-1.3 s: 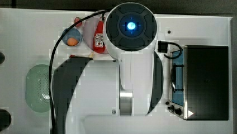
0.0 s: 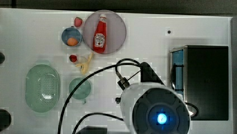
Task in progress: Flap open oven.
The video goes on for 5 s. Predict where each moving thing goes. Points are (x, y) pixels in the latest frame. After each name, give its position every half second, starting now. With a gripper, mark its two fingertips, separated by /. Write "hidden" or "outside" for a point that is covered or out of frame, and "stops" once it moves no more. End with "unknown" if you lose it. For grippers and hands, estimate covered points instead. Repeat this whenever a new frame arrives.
blue oven door with black handle: (177, 77) (177, 77) (177, 77) (177, 77) (177, 77) (177, 77) (177, 77) (177, 77) (166, 77) (158, 77) (157, 77)
gripper: (134, 99)/(129, 92) (149, 96)/(144, 90) (181, 89)/(174, 85) (187, 85)/(181, 83) (185, 83)/(179, 83) (184, 82)/(178, 81) (183, 82)/(177, 81) (173, 80)/(167, 80) (160, 76)/(155, 76) (145, 78)/(140, 79) (141, 79)/(137, 79)

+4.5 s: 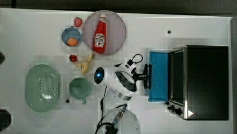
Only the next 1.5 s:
gripper: (145, 78)/(141, 78) (141, 79)/(137, 79) (131, 72)/(127, 69) (130, 71)/(126, 65)

